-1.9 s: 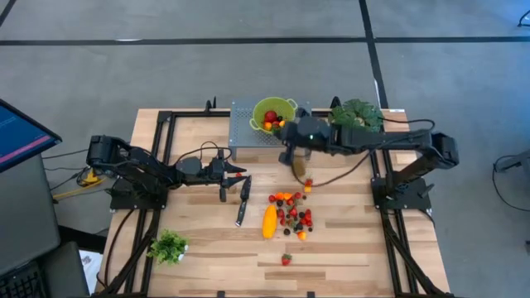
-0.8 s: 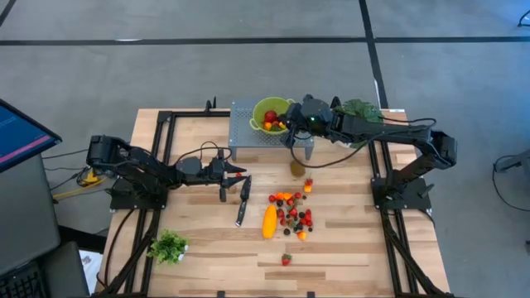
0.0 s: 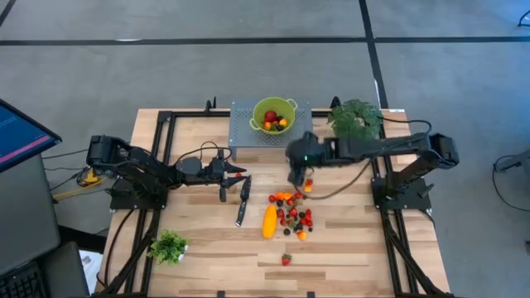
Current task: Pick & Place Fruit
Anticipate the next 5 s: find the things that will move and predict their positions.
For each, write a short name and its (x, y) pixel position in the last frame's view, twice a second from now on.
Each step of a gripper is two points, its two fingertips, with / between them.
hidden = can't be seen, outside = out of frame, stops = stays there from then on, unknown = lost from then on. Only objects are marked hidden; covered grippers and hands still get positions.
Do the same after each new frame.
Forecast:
robot's right gripper: (287, 161)/(288, 158) (305, 175)/(307, 173) (310, 173)/(315, 170) (308, 174)/(317, 170) (306, 174)/(312, 171) (306, 174)/(311, 172) (304, 174)/(310, 172) (304, 176)/(307, 175) (305, 177)/(305, 177) (293, 171)/(293, 171) (273, 141)/(273, 141)

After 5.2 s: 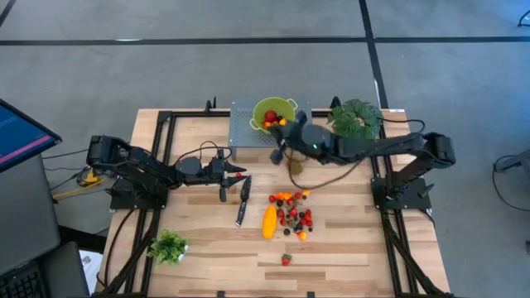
robot's right gripper: (267, 127)/(267, 127) (277, 114)/(277, 114) (278, 115)/(280, 113) (275, 125)/(284, 114) (297, 181)/(304, 169) (296, 208)/(302, 195) (301, 203)/(308, 192) (299, 197)/(306, 187) (300, 193)/(305, 186) (301, 194)/(304, 189) (297, 192)/(299, 187)

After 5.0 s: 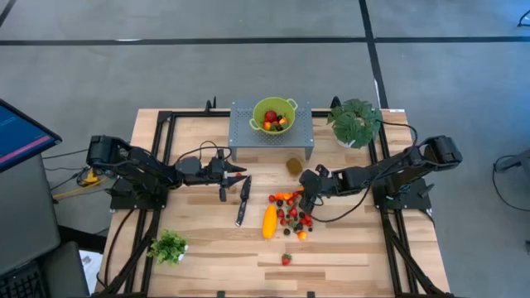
small orange fruit: (301, 189) (279, 167) (284, 130) (287, 115) stops
robot's right gripper: (297, 192)/(299, 187) (275, 170)/(277, 164) (276, 127)/(279, 121) (280, 117)/(284, 112) (281, 114)/(287, 109) (281, 118)/(289, 109) (297, 161)/(302, 151) (301, 192)/(307, 184) (300, 204)/(303, 196) (300, 201)/(304, 194) (300, 199)/(303, 192)

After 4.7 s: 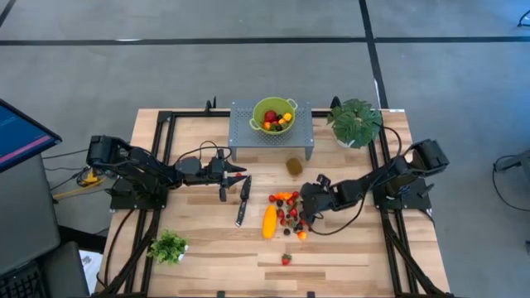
dark blueberry: hidden hidden hidden hidden (285, 163) (280, 115) stops
robot's right gripper: (300, 200)/(304, 193) (301, 198)/(304, 193) (302, 197)/(303, 195) (303, 196)/(304, 194) (277, 164)/(278, 162) (275, 114)/(277, 112) (278, 118)/(280, 115) (278, 120)/(282, 115) (269, 133)/(277, 121) (288, 192)/(293, 177) (293, 218)/(299, 204)

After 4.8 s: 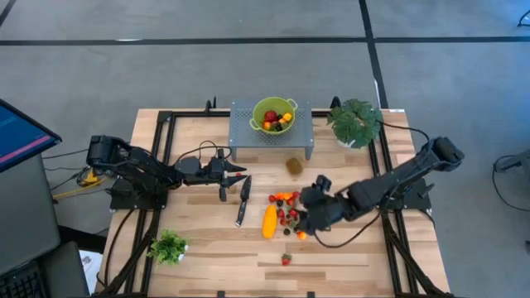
red strawberry: (285, 221) (285, 221) (285, 221) (285, 221) (288, 223) (287, 205) (283, 173) (279, 140) (283, 120) stops
robot's right gripper: (294, 209)/(300, 195) (298, 232)/(302, 217) (298, 233)/(302, 219) (290, 232)/(294, 220) (292, 226)/(292, 226) (291, 225)/(291, 225) (284, 204)/(284, 204) (280, 146)/(280, 146) (287, 120)/(287, 120) (287, 121)/(288, 120) (284, 124)/(290, 116)

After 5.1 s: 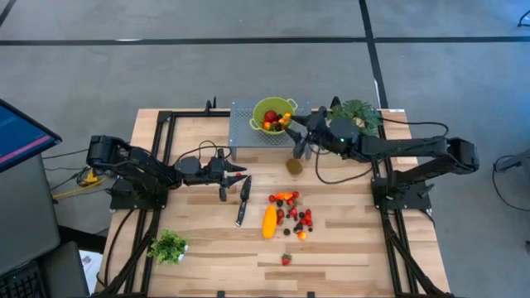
red strawberry: (293, 212) (293, 212) (293, 212) (293, 212) (293, 212) (293, 212) (293, 212) (292, 213) (277, 183) (279, 143) (283, 113)
robot's right gripper: (283, 127)/(289, 118) (288, 174)/(291, 162) (296, 217)/(298, 207) (295, 226)/(297, 216) (290, 221)/(296, 209) (289, 216)/(295, 205) (291, 214)/(293, 208) (290, 217)/(293, 211) (271, 193)/(273, 186) (270, 127)/(274, 121) (277, 114)/(282, 109)

